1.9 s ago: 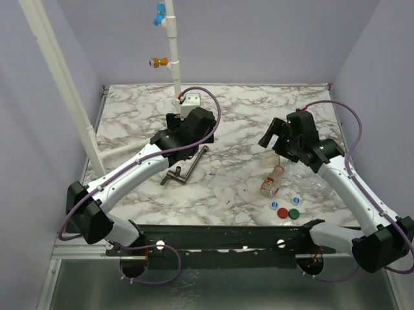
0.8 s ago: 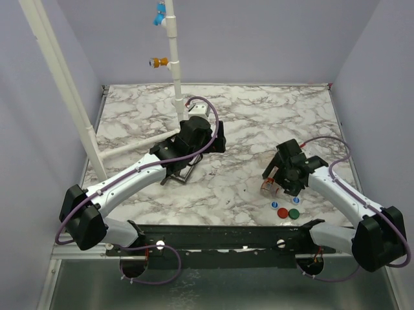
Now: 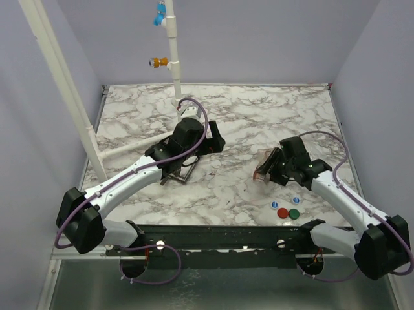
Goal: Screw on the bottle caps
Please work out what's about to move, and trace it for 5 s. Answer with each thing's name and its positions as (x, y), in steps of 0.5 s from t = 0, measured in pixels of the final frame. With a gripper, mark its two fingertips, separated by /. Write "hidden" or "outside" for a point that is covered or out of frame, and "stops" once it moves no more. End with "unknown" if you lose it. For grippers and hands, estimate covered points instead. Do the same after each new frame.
small bottle with red label: (264, 167) (246, 147) (233, 142) (231, 140) (229, 133) (229, 132) (230, 129) (230, 127) (230, 128) (220, 126) (211, 129)
robot's left gripper: (204, 144)/(225, 142) (218, 140)/(234, 136) (230, 142)/(242, 138) (235, 136)/(239, 135) (233, 129)/(237, 128) (233, 130)/(237, 128) (229, 132)/(241, 128) (229, 133)/(240, 130) (233, 132)/(238, 131) (223, 130)/(230, 130) (212, 131)/(219, 133)
robot's right gripper: (259, 171)/(269, 177) (241, 152)/(247, 154) (232, 152)/(236, 151) (230, 151)/(237, 150) (230, 155)/(237, 154) (230, 151)/(235, 150) (231, 147)/(235, 147) (231, 144)/(235, 145) (231, 146)/(236, 147) (244, 153)/(260, 164) (270, 191)/(287, 210)

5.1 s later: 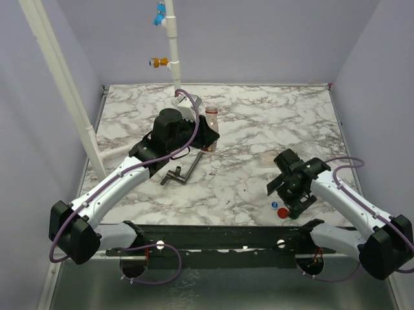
small bottle with red label: (210, 130) (209, 131) (209, 131) (210, 131) (210, 130) (211, 135) (218, 147) (219, 145) (219, 145) (220, 147) (217, 155)
red bottle cap: (282, 212) (282, 212) (282, 212) (279, 204) (275, 196) (270, 188) (270, 188) (270, 188) (269, 188) (268, 183) (252, 141)
robot's left gripper: (212, 133)/(218, 135) (210, 134)/(217, 137) (210, 135)/(217, 137) (211, 134)/(218, 136) (211, 134)/(218, 136) (212, 138)/(219, 141) (218, 151)/(223, 157) (220, 148)/(224, 155) (220, 149)/(225, 156) (220, 150)/(225, 157) (218, 154)/(222, 162)
robot's right gripper: (271, 195)/(287, 214) (275, 200)/(287, 221) (279, 200)/(288, 223) (280, 203)/(286, 218) (273, 192)/(279, 199) (265, 180)/(279, 191) (265, 181)/(279, 191) (265, 182)/(278, 191) (266, 184)/(278, 192) (267, 181)/(275, 185) (249, 139)/(256, 142)

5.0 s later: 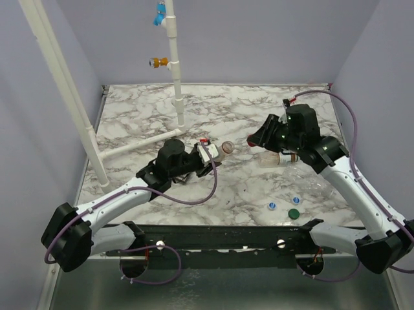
small bottle with red label: (217, 155) (217, 157) (218, 157) (220, 158) (222, 160) (223, 161) (222, 159) (223, 157) (225, 155) (228, 152) (232, 152)
red bottle cap: (252, 140) (237, 148) (237, 149) (236, 150) (238, 152) (239, 154) (237, 152) (237, 148) (237, 143) (239, 139) (244, 139)
robot's left gripper: (218, 154)/(222, 162) (219, 154)/(222, 163) (221, 154)/(224, 163) (225, 156)/(227, 164) (227, 159)/(229, 168) (227, 162)/(229, 170) (224, 158)/(228, 166) (224, 152)/(229, 160) (223, 148)/(228, 156) (227, 147)/(232, 154) (234, 147)/(239, 154)
robot's right gripper: (250, 139)/(257, 142) (237, 147)/(242, 147) (236, 148)/(241, 149) (236, 149)/(242, 149) (238, 152)/(244, 152) (237, 154)/(243, 154) (235, 151)/(241, 153) (235, 146)/(242, 149) (235, 141)/(241, 145) (237, 138)/(244, 142) (234, 138)/(248, 146)

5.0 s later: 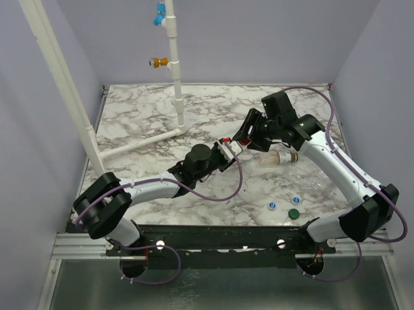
small bottle with red label: (232, 152) (233, 152) (232, 156) (231, 162) (231, 163) (232, 162) (230, 151) (229, 145) (228, 148) (227, 159) (228, 160)
red bottle cap: (244, 139) (243, 139) (240, 143) (240, 147) (240, 149) (239, 147) (241, 137) (240, 132) (239, 135) (237, 143) (237, 144)
robot's left gripper: (234, 147)/(239, 154) (235, 149)/(240, 156) (235, 157)/(238, 164) (236, 163)/(237, 170) (235, 164)/(237, 171) (234, 161)/(236, 168) (232, 149)/(237, 155) (232, 141)/(238, 147) (226, 150)/(229, 156) (232, 164)/(232, 170) (231, 162)/(232, 168)
robot's right gripper: (234, 138)/(248, 146) (239, 135)/(258, 142) (239, 143)/(254, 140) (237, 146)/(249, 141) (235, 148)/(246, 143) (237, 146)/(243, 143) (237, 134)/(244, 135) (236, 131)/(257, 138) (239, 134)/(258, 133) (232, 146)/(242, 140) (233, 144)/(238, 142)

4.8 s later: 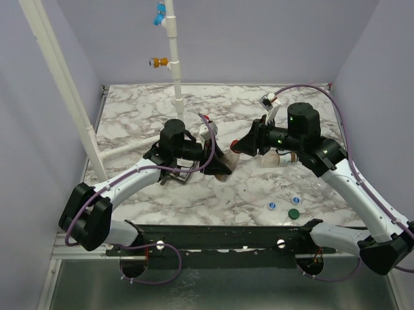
small bottle with red label: (227, 163) (230, 156) (229, 150) (223, 147) (223, 160) (224, 165) (225, 159) (224, 151) (222, 150) (225, 160) (227, 161)
red bottle cap: (236, 147) (237, 139) (241, 136) (230, 131) (229, 142) (231, 147) (231, 142) (229, 134) (228, 134) (230, 142) (233, 143)
robot's left gripper: (232, 164)/(232, 171) (233, 155)/(236, 161) (230, 150)/(236, 156) (225, 145)/(230, 151) (227, 163)/(227, 169) (228, 167)/(228, 173) (228, 166)/(228, 172) (228, 151)/(233, 156) (221, 148)/(225, 153) (228, 164)/(229, 170) (230, 163)/(230, 169)
robot's right gripper: (234, 146)/(239, 142) (234, 138)/(240, 136) (236, 135)/(243, 136) (237, 130)/(256, 132) (229, 143)/(242, 136) (227, 150)/(234, 144) (228, 147)/(232, 144) (231, 137)/(236, 136) (229, 144)/(244, 141) (227, 141)/(237, 137) (226, 141)/(232, 138)

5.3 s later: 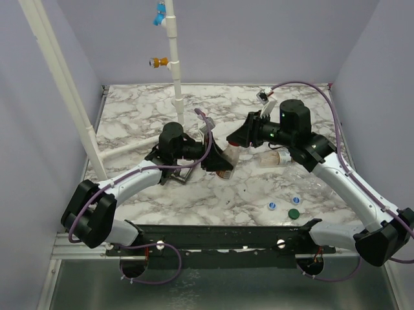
small bottle with red label: (229, 160) (221, 141) (221, 123) (221, 118) (222, 119) (223, 120) (225, 121) stops
red bottle cap: (234, 141) (226, 122) (224, 106) hidden hidden hidden hidden (230, 110) stops
robot's left gripper: (232, 160)/(233, 164) (223, 144)/(228, 147) (221, 126)/(228, 126) (219, 122)/(226, 122) (210, 126)/(226, 126) (208, 121)/(227, 122) (210, 116)/(231, 118) (220, 143)/(240, 148) stops
robot's right gripper: (228, 137)/(234, 136) (245, 127)/(260, 132) (256, 131)/(275, 139) (258, 147)/(277, 156) (259, 149)/(279, 159) (261, 150)/(280, 160) (266, 160)/(286, 173) (271, 183)/(289, 200) (278, 194)/(291, 211) (271, 195)/(282, 209) (270, 199)/(276, 208)

